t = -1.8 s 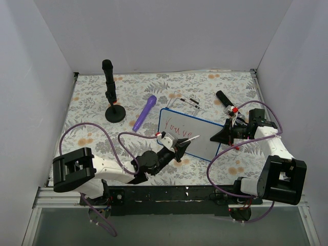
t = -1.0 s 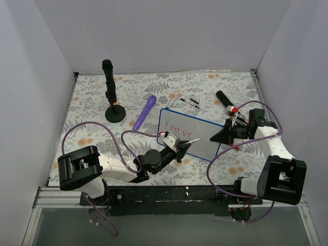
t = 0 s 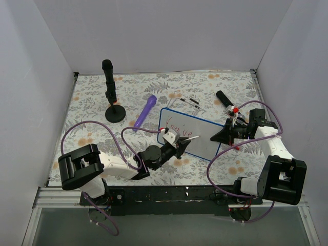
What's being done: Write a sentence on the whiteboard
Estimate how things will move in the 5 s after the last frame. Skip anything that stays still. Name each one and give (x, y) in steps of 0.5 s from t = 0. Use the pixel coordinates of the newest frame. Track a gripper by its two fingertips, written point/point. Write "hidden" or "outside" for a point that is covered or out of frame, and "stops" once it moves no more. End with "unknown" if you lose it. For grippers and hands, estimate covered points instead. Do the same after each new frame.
white marker: (191, 138) (189, 140) (187, 141) (190, 142) (187, 139) (181, 146) (181, 151) (183, 152) (184, 149) (184, 139) (183, 134)
robot's left gripper: (188, 138)/(190, 139) (187, 138)/(189, 140) (185, 141)/(187, 142) (188, 142)/(189, 143) (187, 138)/(188, 140) (177, 148)/(178, 149) (179, 152)/(180, 153) (181, 151)/(183, 152) (182, 150)/(184, 151) (187, 134)/(189, 135) (180, 134)/(181, 135)

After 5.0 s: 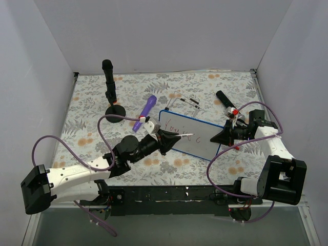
white marker: (182, 135) (179, 143) (181, 145) (185, 148) (190, 146) (194, 142) (195, 142) (195, 141) (194, 140) (192, 141) (192, 142)
robot's left gripper: (179, 135)/(180, 136) (174, 143)/(176, 145) (177, 144)/(178, 145) (181, 146)/(182, 147) (190, 145)/(192, 146) (192, 141)/(193, 143) (193, 141)/(194, 142) (193, 140)/(194, 141) (192, 139)/(193, 141) stops

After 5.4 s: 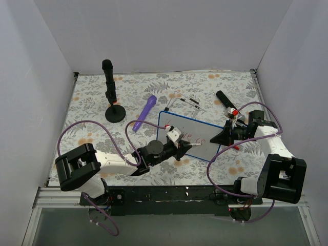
white marker: (193, 144) (194, 145) (195, 145) (196, 145) (197, 145) (197, 144) (185, 152) (179, 150) (188, 149) (198, 144) (200, 143)
robot's left gripper: (190, 143)/(191, 144) (191, 143)/(193, 144) (194, 140)/(195, 142) (194, 141)/(195, 142) (194, 143)/(195, 145) (194, 144)/(195, 145) (181, 151)/(182, 152) (175, 150)/(176, 151) (183, 149)/(184, 150) (196, 143)/(197, 144) (198, 142)/(199, 143)

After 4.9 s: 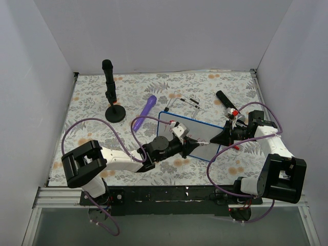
white marker: (200, 142) (199, 145) (197, 147) (196, 148) (198, 146) (200, 143) stops

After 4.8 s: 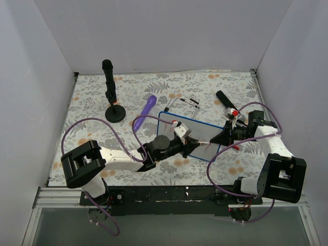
white marker: (201, 142) (201, 144) (202, 145) (200, 146) (199, 144) (193, 147) (186, 152) (188, 153) (192, 153) (197, 151) (195, 150)
robot's left gripper: (198, 141)/(200, 143) (199, 143)/(200, 144) (199, 143)/(200, 145) (198, 144)/(199, 145) (196, 143)/(198, 144) (192, 144)/(193, 146) (182, 151)/(183, 153) (185, 153)/(186, 155) (189, 152)/(190, 154) (193, 150)/(194, 151) (192, 149)/(193, 150)

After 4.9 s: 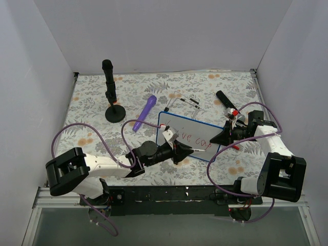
white marker: (195, 150) (195, 150) (195, 151) (195, 151) (195, 150) (196, 151) (199, 152) (203, 152) (205, 152) (205, 149) (205, 147)
robot's left gripper: (192, 149)/(193, 150) (192, 150)/(193, 151) (192, 150)/(193, 152) (192, 150)/(193, 152) (192, 150)/(193, 151) (192, 150)/(193, 152) (194, 151)/(195, 153) (197, 152)/(199, 153) (205, 150)/(206, 151) (204, 146)/(205, 148) (203, 146)/(204, 147)

